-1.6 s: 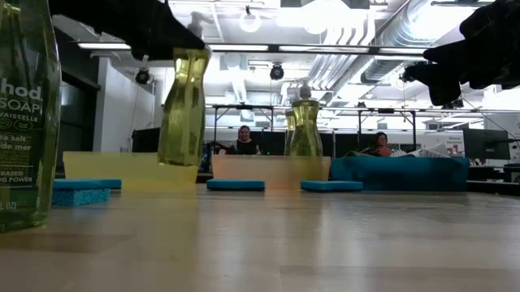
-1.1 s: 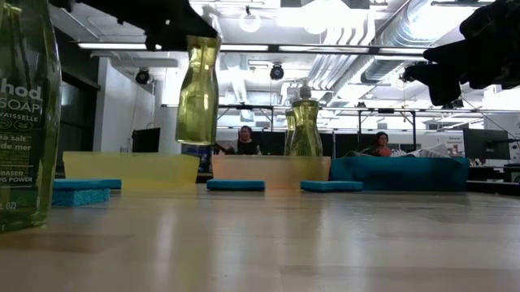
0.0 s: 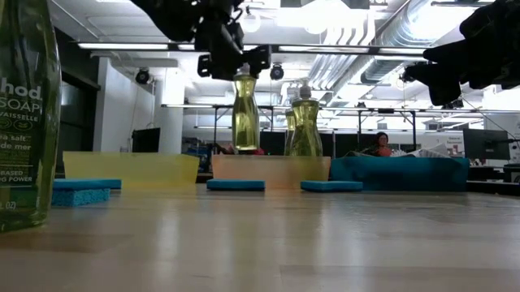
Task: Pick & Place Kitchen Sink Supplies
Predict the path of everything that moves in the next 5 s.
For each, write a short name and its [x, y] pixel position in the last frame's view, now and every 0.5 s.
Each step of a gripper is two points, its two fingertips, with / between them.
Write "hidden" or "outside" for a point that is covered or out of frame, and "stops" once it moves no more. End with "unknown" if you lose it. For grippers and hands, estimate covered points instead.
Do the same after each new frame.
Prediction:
yellow dish soap bottle: [245, 109] [245, 120] [245, 131] [245, 140] stops
robot's left gripper: [236, 77]/[255, 75] [233, 93]/[253, 92] [236, 106]/[256, 106] [235, 111]/[255, 111] [235, 113]/[261, 112] [234, 100]/[260, 103] [235, 65]/[261, 67] [211, 44]/[234, 41] [168, 39]/[166, 21] [91, 36]/outside [69, 31]/outside

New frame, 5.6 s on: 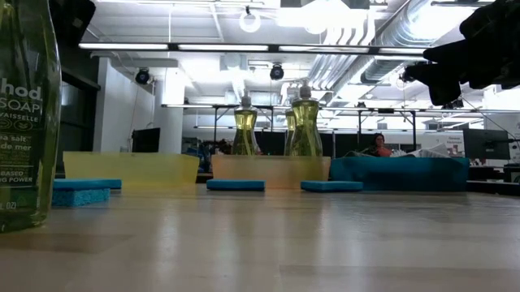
yellow dish soap bottle: [18, 105] [18, 105] [18, 105] [30, 100] [75, 88] [141, 82] [207, 76] [221, 88] [230, 84] [227, 97] [238, 114]
robot's left gripper: [54, 3]/outside outside outside outside outside outside [230, 33]/[242, 18] [230, 55]/[242, 48] [227, 54]/[243, 48] [226, 65]/[245, 61] [239, 77]/[258, 75]

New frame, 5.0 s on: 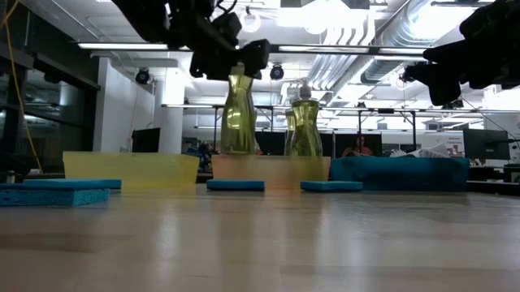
yellow dish soap bottle: [238, 114] [238, 123] [237, 131] [237, 135] stops
robot's left gripper: [239, 77]/[258, 75] [234, 91]/[254, 89] [233, 97]/[254, 94] [235, 103]/[255, 100] [236, 104]/[257, 101] [234, 102]/[261, 98] [225, 77]/[251, 73] [207, 68]/[224, 56] [111, 50]/outside outside outside

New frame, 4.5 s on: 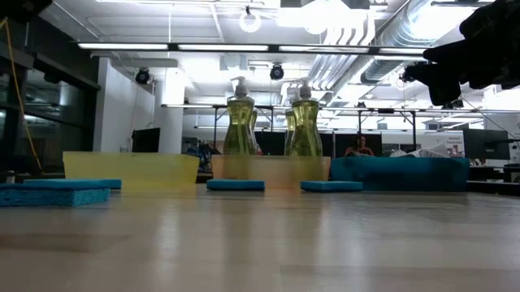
black-handled dish brush: hidden hidden hidden hidden hidden hidden hidden hidden hidden [206, 15] [254, 20]
robot's left gripper: outside outside outside outside outside outside outside outside outside outside [288, 16]/[289, 3]

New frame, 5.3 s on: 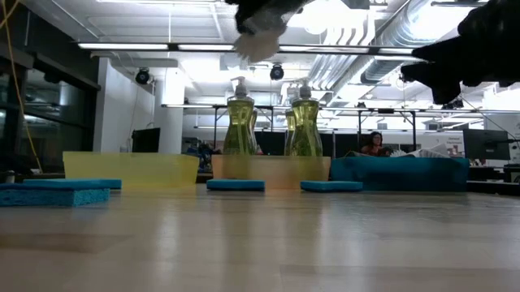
black-handled dish brush: [268, 19] [306, 21] [315, 14] [316, 13] [316, 13] [317, 13] [318, 15] [320, 18] [323, 23] [336, 44] [350, 65]
robot's left gripper: [301, 11]/outside [320, 19]/[328, 3] [327, 10]/outside [329, 8]/outside [330, 7]/outside [331, 6]/outside [331, 7]/outside [326, 16]/outside [322, 19]/outside [311, 28]/outside [268, 21]/outside
robot's right gripper: [411, 55]/[401, 70] [413, 16]/[403, 43] outside/[417, 5] outside/[380, 4] outside outside outside outside outside/[327, 3] outside/[327, 7] [331, 24]/[333, 32]

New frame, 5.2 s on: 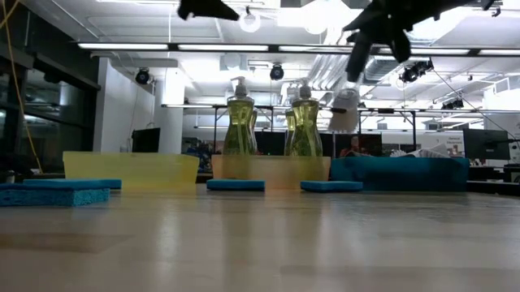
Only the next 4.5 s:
black-handled dish brush: [355, 73] [386, 75] [392, 88] [383, 106] [374, 120] [367, 138] [368, 142] [368, 146] [372, 152] [373, 158]
robot's left gripper: [238, 18]/outside [204, 28]/[219, 9] [199, 32]/[213, 16] [198, 34]/[210, 18] [196, 36]/[207, 20] [196, 36]/[206, 19] [197, 36]/[206, 17] [198, 35]/[204, 13] stops
robot's right gripper: [342, 32]/[345, 39] [380, 39]/[384, 44] [388, 55]/[394, 59] [384, 77]/[389, 81] [375, 96]/[380, 100] [372, 119]/[378, 122] [382, 126]/[389, 130] [384, 136]/[395, 141] [383, 138]/[402, 146] [376, 135]/[393, 144]

